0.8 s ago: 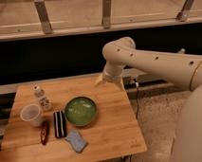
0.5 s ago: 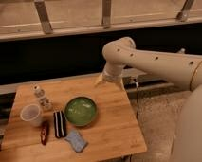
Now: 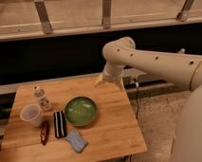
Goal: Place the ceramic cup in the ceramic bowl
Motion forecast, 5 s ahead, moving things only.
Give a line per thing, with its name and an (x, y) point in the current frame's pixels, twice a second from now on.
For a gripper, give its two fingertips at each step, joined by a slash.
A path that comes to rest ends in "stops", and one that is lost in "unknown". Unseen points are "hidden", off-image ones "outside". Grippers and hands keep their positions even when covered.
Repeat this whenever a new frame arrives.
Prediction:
robot's right gripper: (97, 87)/(119, 89) (97, 87)/(119, 89) (97, 87)/(119, 89) (96, 87)/(119, 88) (80, 89)/(103, 86) (72, 91)/(95, 87) (70, 93)/(93, 89) (45, 98)/(68, 91) (40, 100)/(64, 91) (47, 105)/(70, 96) (32, 111)/(54, 98)

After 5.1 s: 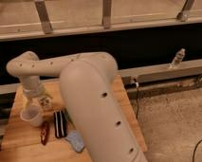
white cup: (32, 115) (32, 115) (32, 116) (37, 114) (38, 107) (45, 93) (63, 90) (78, 96) (79, 104) (74, 105) (72, 106)
robot's right gripper: (28, 112)/(50, 100) (28, 116)/(49, 103) (36, 114)/(49, 106) (43, 110)/(45, 109) (45, 103)/(46, 102) (51, 88)/(52, 88) (70, 85)/(71, 85) (86, 92)/(87, 92) (86, 101)/(88, 101) (79, 103)/(81, 102) (74, 103)/(85, 102)

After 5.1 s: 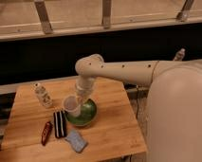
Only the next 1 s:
white cup: (72, 106) (75, 107) (82, 110)
robot's right gripper: (73, 104)/(86, 102) (68, 104)/(90, 101) (69, 103)/(90, 101)

